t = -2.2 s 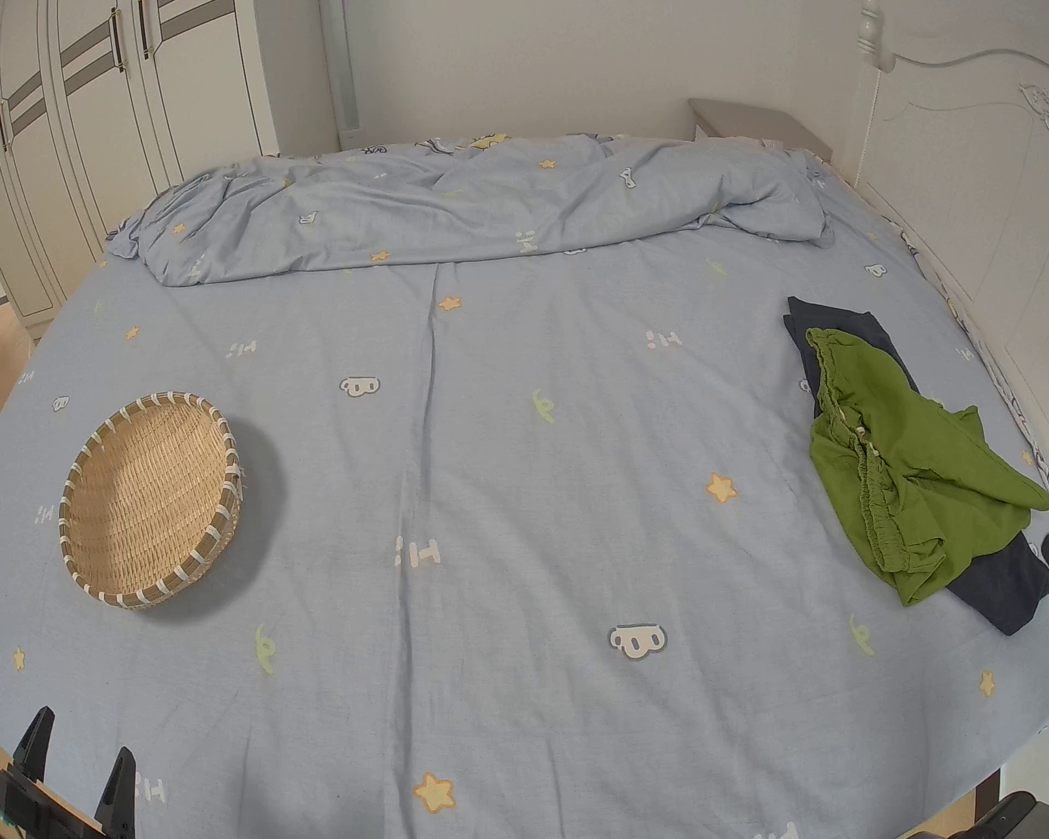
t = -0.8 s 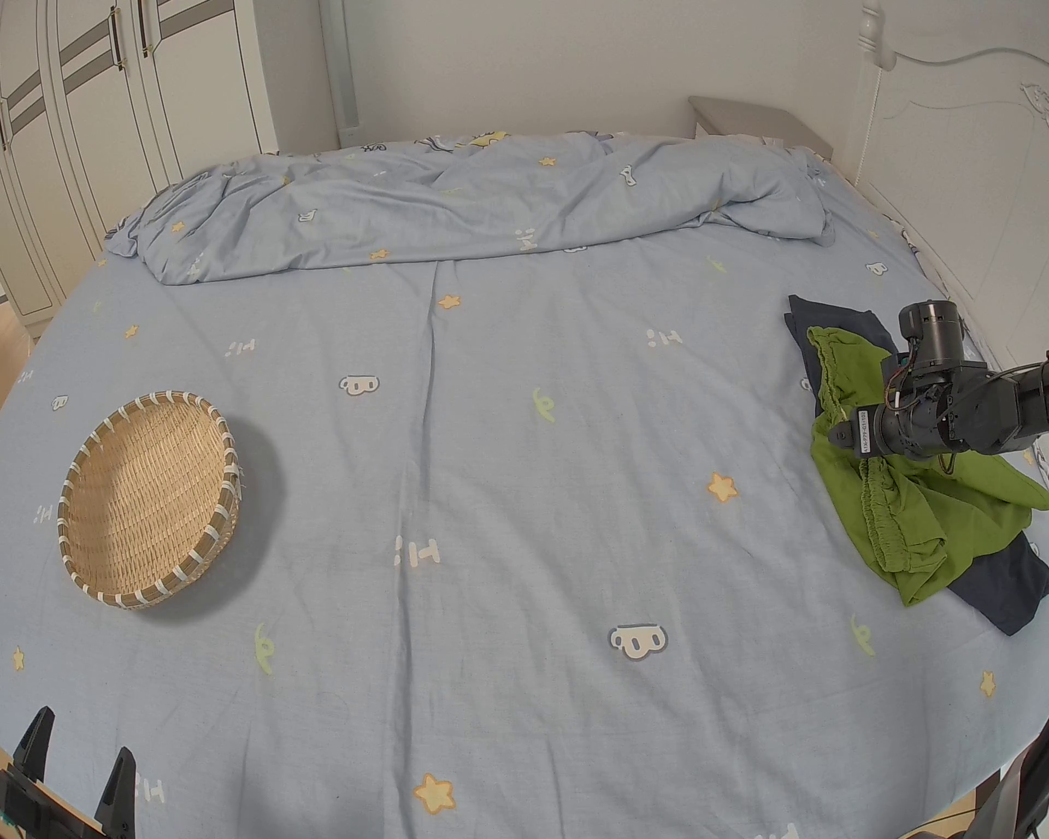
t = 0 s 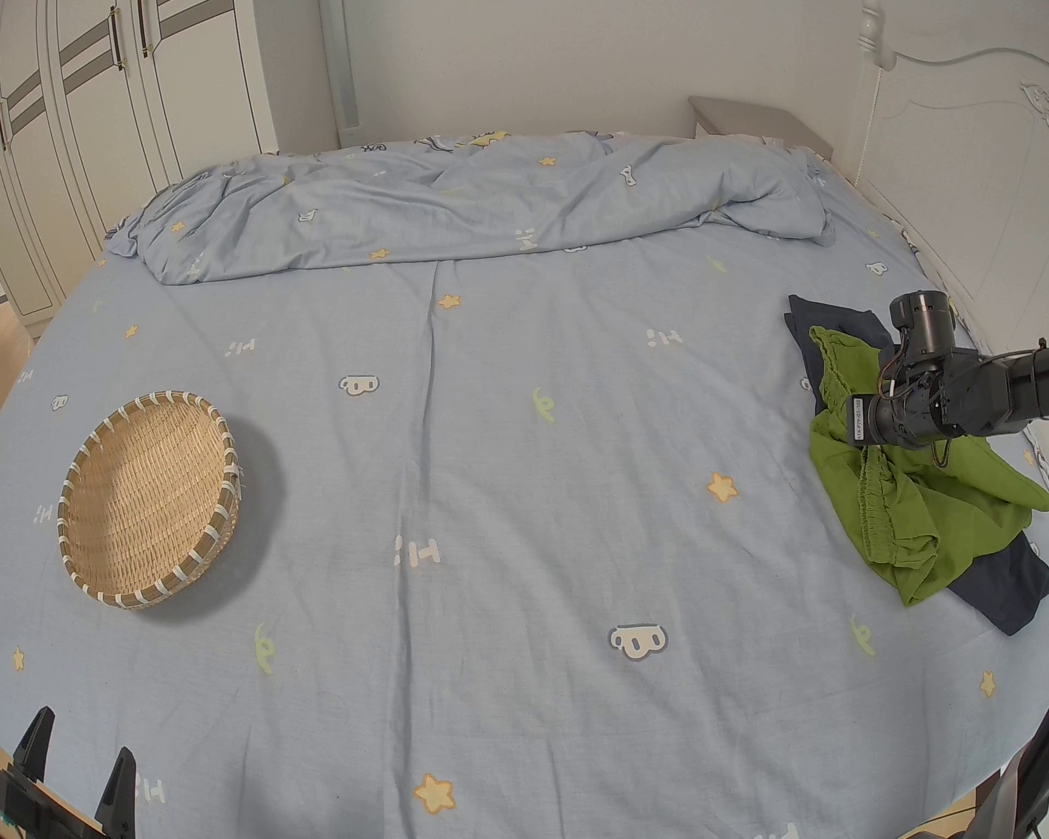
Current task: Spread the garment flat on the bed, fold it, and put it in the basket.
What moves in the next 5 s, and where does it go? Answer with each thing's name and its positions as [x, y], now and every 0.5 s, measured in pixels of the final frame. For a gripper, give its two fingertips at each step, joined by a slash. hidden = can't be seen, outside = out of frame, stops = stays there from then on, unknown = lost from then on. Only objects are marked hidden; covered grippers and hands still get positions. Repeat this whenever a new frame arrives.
green drawstring shorts: [911, 469] [868, 476] [690, 527] [629, 555] [601, 577] [595, 582] stops
robot's left gripper: [49, 705]/[123, 745] [49, 705]/[123, 745] [49, 705]/[123, 745] [49, 705]/[123, 745] [50, 705]/[124, 745] [3, 663]/[59, 717] [128, 651]/[172, 700] [286, 641]/[343, 652] [374, 631]/[437, 635] [401, 658]/[467, 666] [402, 696]/[469, 712]
robot's right gripper: [859, 424]/[865, 424] [744, 368]/[750, 370] [516, 387]/[527, 388] [430, 447]/[452, 447] [385, 484]/[506, 478] [513, 428]/[620, 438] [653, 416]/[734, 446] [764, 475]/[825, 494] [816, 505]/[868, 517] stops

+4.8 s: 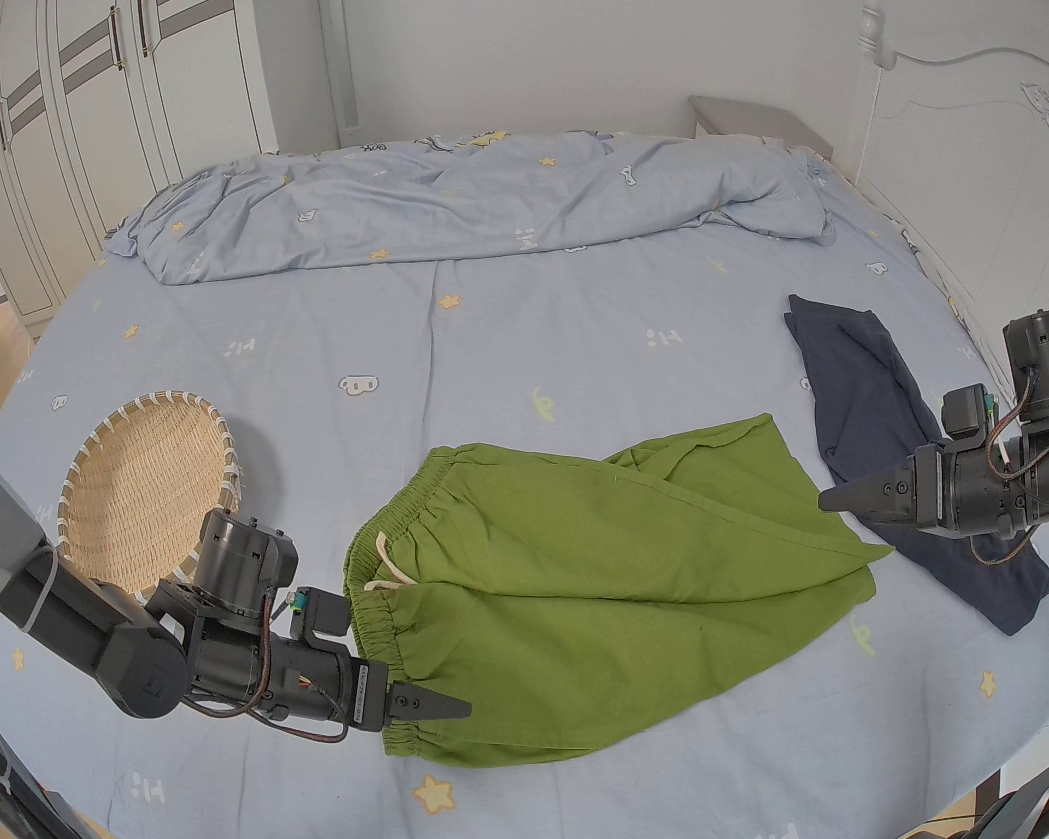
green drawstring shorts: [597, 585] [598, 590] [585, 591] [572, 592] [559, 593] [559, 593] [557, 599] [556, 621] [556, 662] [557, 687] [561, 692]
robot's left gripper: [401, 685]/[468, 699] [419, 707]/[459, 717] [386, 697]/[393, 697] [324, 686]/[330, 685] [319, 676]/[326, 675] [320, 675]/[326, 674] [318, 674]/[324, 672] [301, 701]/[307, 700] [286, 745]/[292, 746] [292, 764]/[299, 765] [272, 774]/[335, 786]
robot's right gripper: [823, 502]/[875, 515] [823, 502]/[875, 515] [839, 519]/[889, 537] [845, 596]/[879, 616] [805, 623]/[841, 634] [796, 616]/[832, 624] [815, 622]/[818, 623] [844, 648]/[847, 649] [861, 700]/[864, 700] [851, 752]/[854, 751] [823, 770]/[865, 763]

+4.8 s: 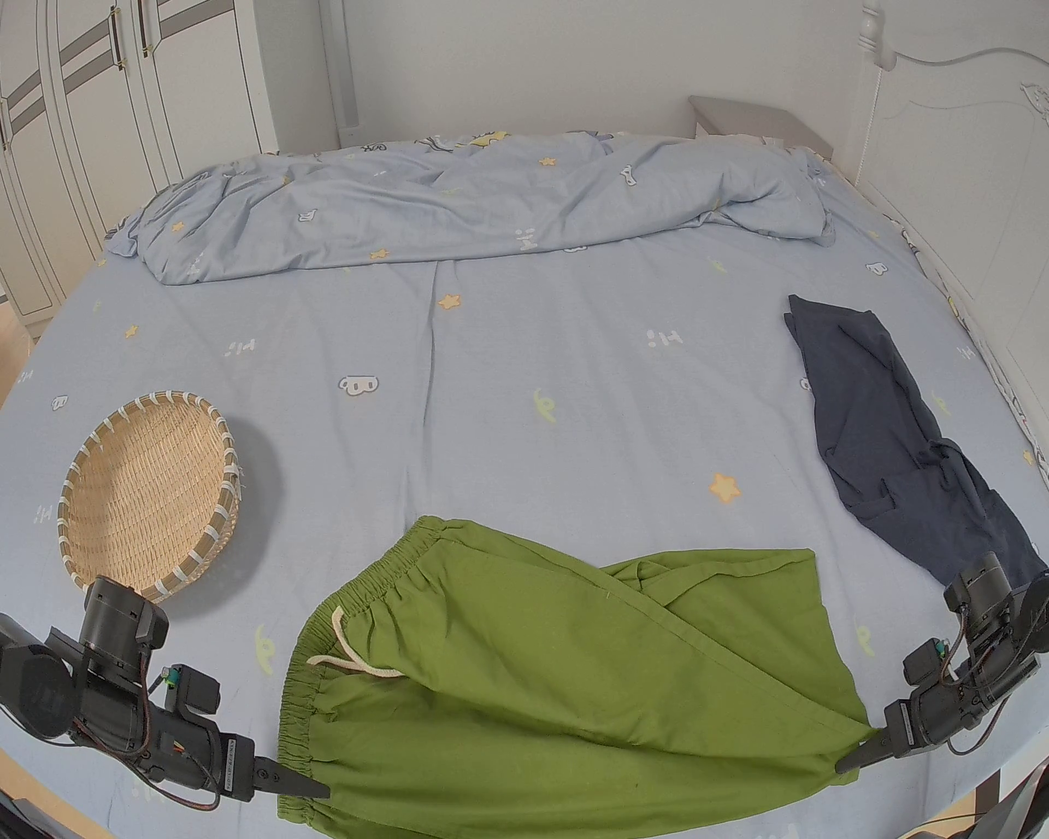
robot's left gripper: [276, 775]/[327, 785] [260, 715]/[322, 717] [285, 497]/[348, 475] [379, 497]/[445, 478] [401, 526]/[467, 512] [434, 531]/[440, 530] [398, 506]/[404, 505] [346, 497]/[353, 495] stops
robot's right gripper: [840, 768]/[851, 766] [840, 729]/[885, 722] [880, 558]/[920, 557] [867, 553]/[908, 549] [864, 558]/[904, 551] [865, 558]/[905, 552] [866, 545]/[906, 540] [849, 598]/[892, 597] [837, 668]/[881, 665] [822, 655]/[867, 654] [845, 639]/[847, 640]

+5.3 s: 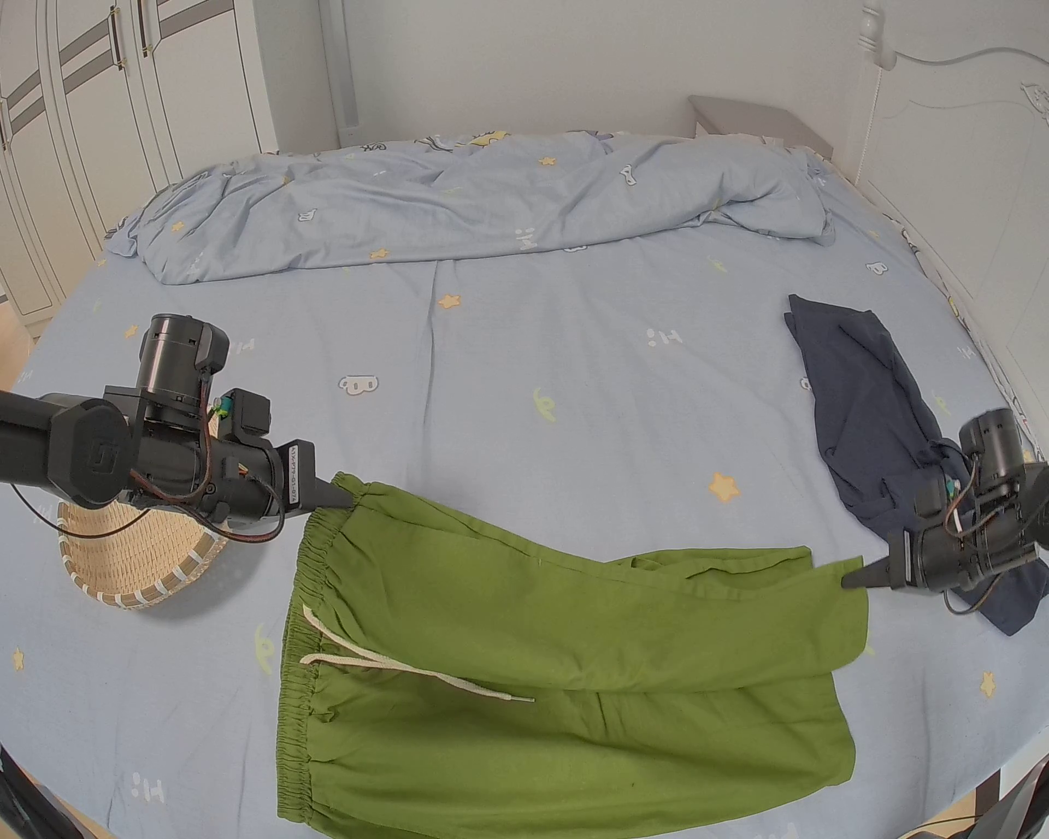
green drawstring shorts: [554, 672] [561, 625] [560, 598] [559, 592] [559, 596] stops
robot's left gripper: [343, 493]/[349, 492] [312, 449]/[318, 447] [293, 423]/[299, 421] [296, 426]/[302, 423] [293, 422]/[298, 420] [279, 429]/[335, 408] [271, 435]/[333, 413] [259, 626]/[322, 619] [264, 747]/[321, 749] [291, 738]/[345, 733] [296, 733]/[347, 723]
robot's right gripper: [846, 584]/[849, 584] [816, 395]/[820, 397] [767, 355]/[771, 357] [753, 337]/[757, 338] [745, 349]/[748, 350] [716, 342]/[774, 357] [742, 363]/[801, 382] [782, 512]/[843, 530] [808, 568]/[865, 579] stops

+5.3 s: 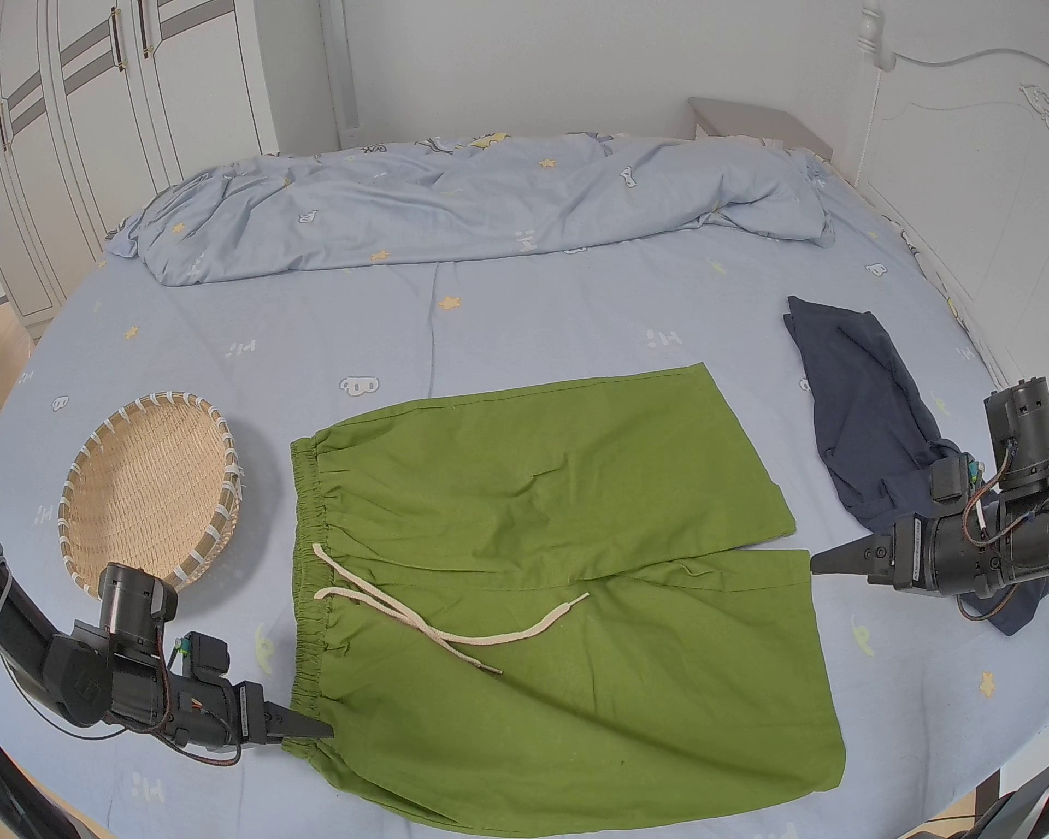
green drawstring shorts: [559, 601] [557, 603] [556, 605] [556, 605] [556, 605] [560, 609] [560, 613] [556, 578] [554, 509] [550, 488] [547, 493]
robot's left gripper: [302, 729]/[332, 723] [297, 747]/[302, 746] [281, 745]/[286, 744] [289, 746]/[293, 745] [289, 745]/[293, 744] [288, 742]/[293, 741] [276, 773]/[281, 773] [250, 693]/[255, 690] [241, 521]/[245, 516] [271, 472]/[275, 467] [281, 486]/[285, 481]
robot's right gripper: [815, 565]/[871, 576] [816, 599]/[873, 607] [803, 725]/[853, 724] [779, 775]/[827, 768] [780, 774]/[818, 774] [825, 776]/[827, 776] [828, 811]/[832, 810] [841, 683]/[844, 683] [829, 417]/[833, 419] [773, 344]/[777, 346] [759, 367]/[764, 369]

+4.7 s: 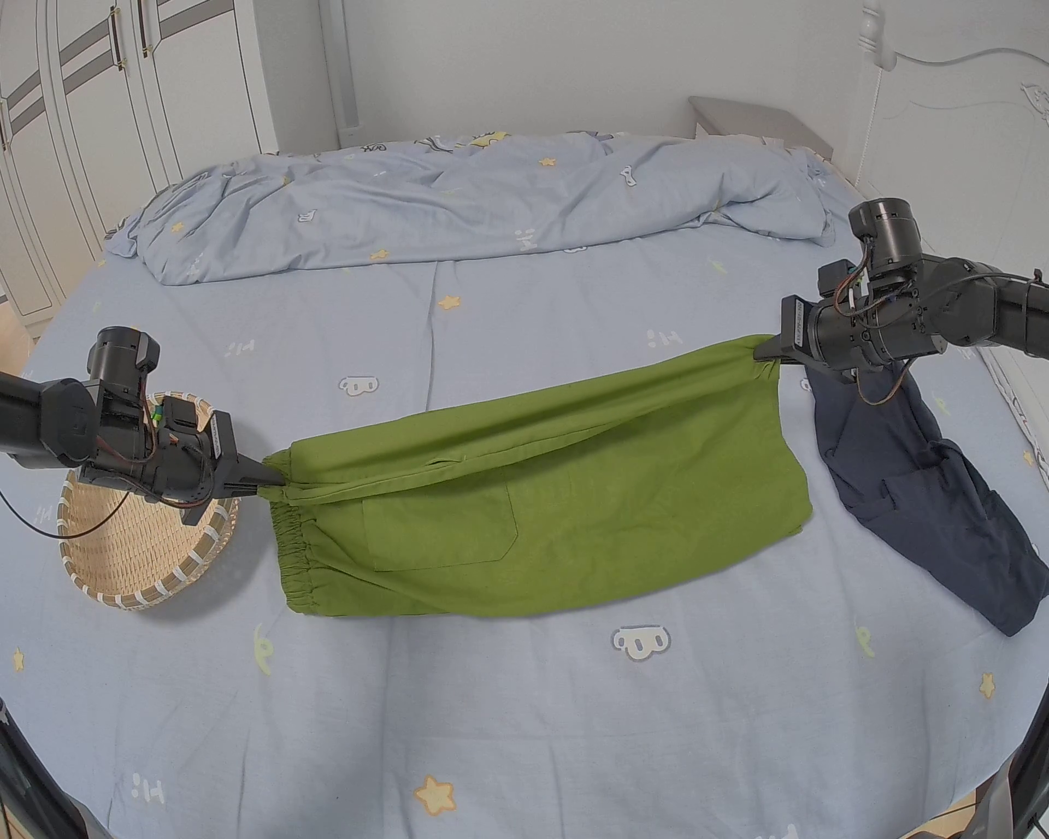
robot's left gripper: [274, 479]/[278, 474] [283, 486]/[287, 481] [280, 503]/[328, 453] [317, 491]/[373, 441] [318, 407]/[357, 343] [307, 435]/[351, 373] [280, 492]/[328, 439] [296, 534]/[347, 487] [312, 569]/[368, 524] [306, 583]/[361, 540] [278, 558]/[328, 515]
robot's right gripper: [763, 354]/[768, 356] [755, 371]/[760, 373] [718, 375]/[777, 399] [732, 393]/[791, 419] [757, 369]/[816, 398] [770, 371]/[822, 405] [786, 377]/[825, 418] [785, 389]/[825, 430] stops

